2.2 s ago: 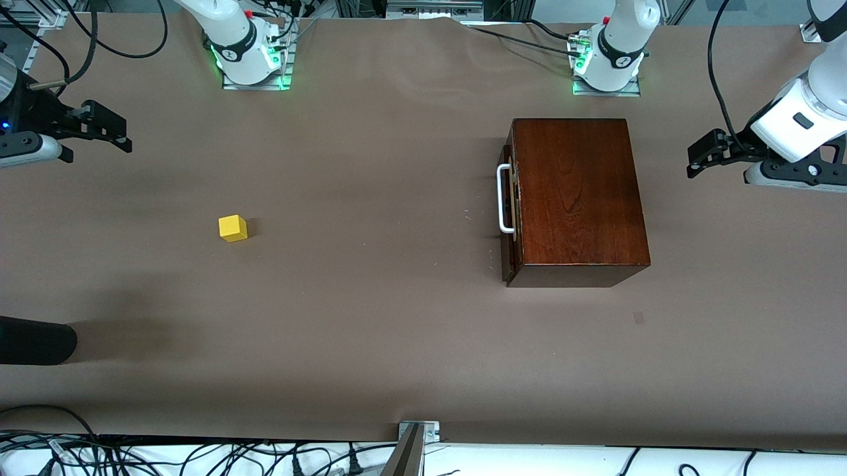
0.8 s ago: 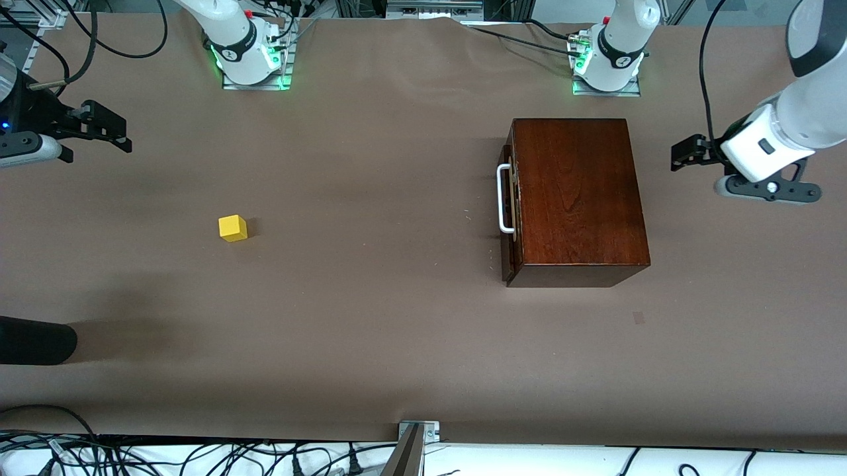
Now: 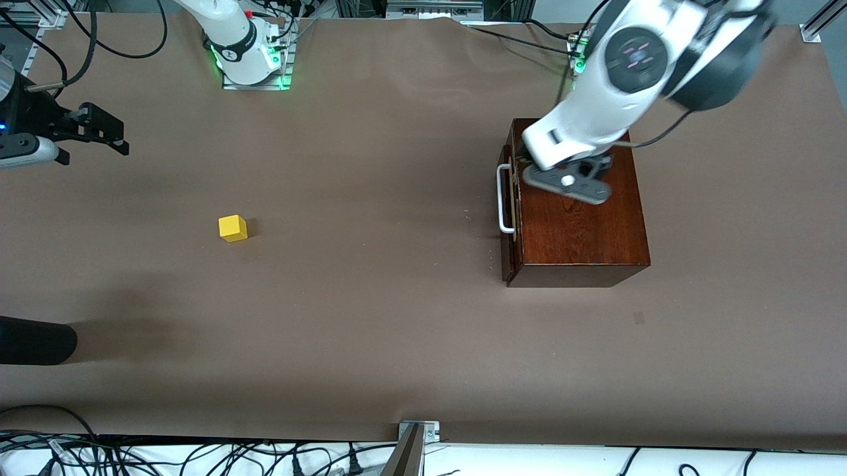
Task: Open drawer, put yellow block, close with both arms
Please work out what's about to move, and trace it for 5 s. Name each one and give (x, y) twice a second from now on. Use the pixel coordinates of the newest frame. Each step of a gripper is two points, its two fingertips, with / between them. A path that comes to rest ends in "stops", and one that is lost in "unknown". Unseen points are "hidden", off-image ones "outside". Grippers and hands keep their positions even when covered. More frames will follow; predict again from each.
wooden drawer with white handle: (559, 201) (559, 201) (559, 201) (559, 201) (559, 201) (559, 201) (559, 201) (551, 201) (536, 201) (527, 201) (520, 201)
robot's left gripper: (532, 162)/(577, 176) (476, 182)/(515, 191) (478, 186)/(516, 193) (476, 190)/(513, 196) (473, 193)/(509, 197) (475, 192)/(511, 196) (468, 188)/(503, 192) (459, 188)/(494, 190) (442, 190)/(477, 190) (424, 190)/(460, 190) (421, 189)/(457, 188)
robot's right gripper: (71, 159)/(125, 151) (59, 166)/(116, 158) (58, 170)/(115, 163) (59, 170)/(116, 163) (57, 171)/(115, 163) (54, 172)/(113, 165) (54, 173)/(113, 166) (53, 173)/(112, 166) (76, 186)/(132, 178) (101, 202)/(153, 193) (136, 211)/(182, 201)

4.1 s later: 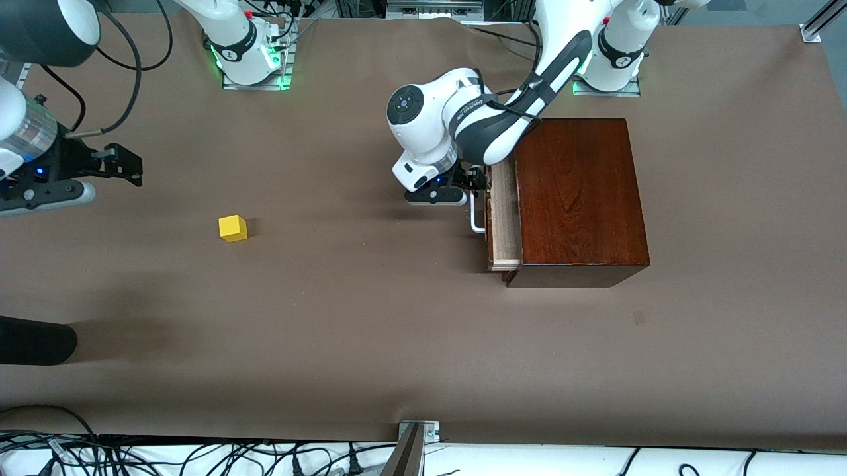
yellow block: (233, 227) (233, 227) (233, 227) (233, 227) (233, 227) (233, 227) (233, 227) (233, 228) (229, 230) (231, 231) (288, 225)
wooden drawer with white handle: (532, 201) (525, 201) (519, 201) stops
robot's left gripper: (439, 191)/(474, 191) (424, 191)/(459, 191) (424, 184)/(460, 183) (463, 168)/(505, 168) (571, 170)/(625, 176) (685, 165)/(742, 177) (708, 174)/(763, 181) (690, 172)/(744, 180) (690, 172)/(743, 180) (688, 172)/(741, 179) (681, 171)/(735, 179)
robot's right gripper: (82, 190)/(137, 182) (109, 206)/(159, 197) (143, 213)/(188, 203) (169, 223)/(209, 214) (192, 226)/(228, 218) (200, 229)/(235, 222) (206, 232)/(240, 226) (210, 230)/(243, 225) (217, 233)/(237, 230) (217, 233)/(238, 224) (271, 229)/(288, 211)

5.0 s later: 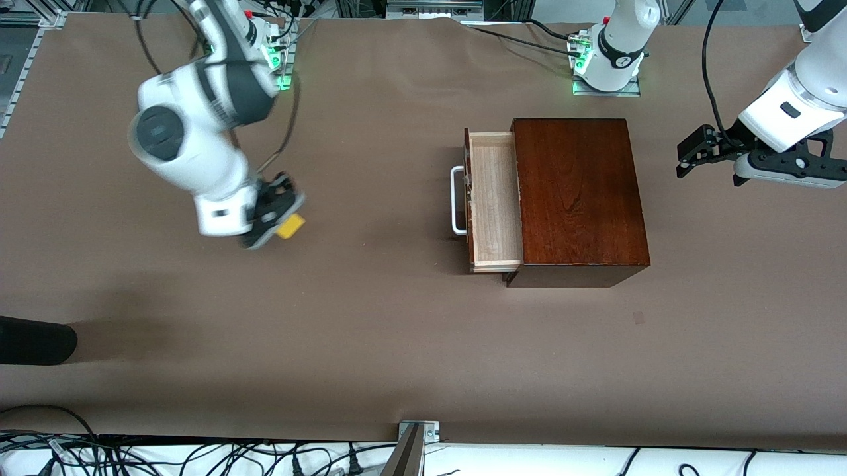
yellow block: (288, 225) (358, 202) (427, 180) (492, 159) (489, 165) (486, 169) stops
robot's left gripper: (681, 171)/(735, 179) (681, 171)/(735, 179) (682, 171)/(735, 179) (682, 171)/(736, 179) (681, 171)/(735, 180) (680, 173)/(734, 181) (680, 173)/(733, 181) (679, 172)/(733, 181) (669, 166)/(722, 179) (600, 124)/(636, 158) (501, 140)/(512, 182)
robot's right gripper: (272, 229)/(290, 211) (394, 195)/(401, 172) (482, 169)/(481, 148) (490, 170)/(488, 151) (488, 175)/(484, 156) (485, 180)/(481, 162) (484, 184)/(480, 166) (490, 186)/(487, 153) (440, 171)/(451, 133) (281, 199)/(322, 158) (114, 159)/(170, 129)

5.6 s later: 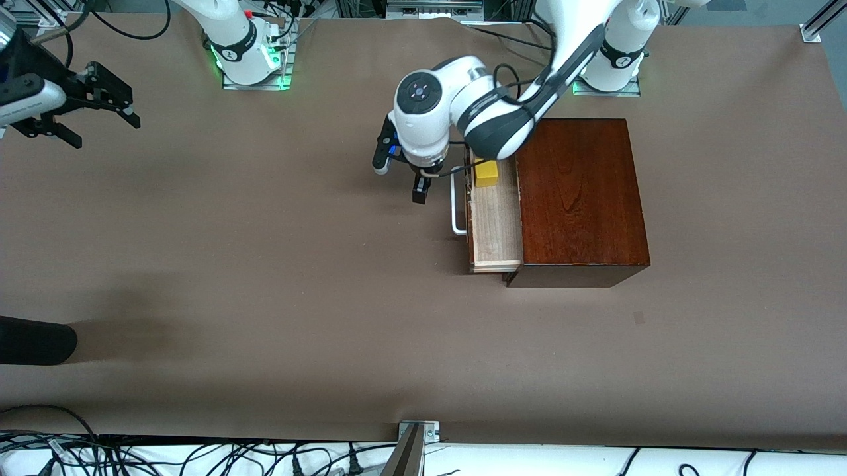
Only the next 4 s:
wooden drawer with white handle: (512, 201) (527, 201) (542, 201) (556, 201) stops
robot's left gripper: (433, 164)/(423, 198) (453, 179)/(446, 212) (481, 177)/(477, 212) (493, 182)/(491, 217) (471, 168)/(475, 203) (485, 158)/(515, 187) (586, 188)/(637, 208) (672, 184)/(726, 183) (704, 168)/(757, 165)
robot's right gripper: (83, 144)/(136, 126) (91, 143)/(144, 130) (85, 150)/(140, 139) (81, 150)/(137, 140) (75, 149)/(132, 141) (75, 150)/(132, 142) (75, 152)/(132, 144) (75, 152)/(131, 144) (62, 155)/(119, 149)

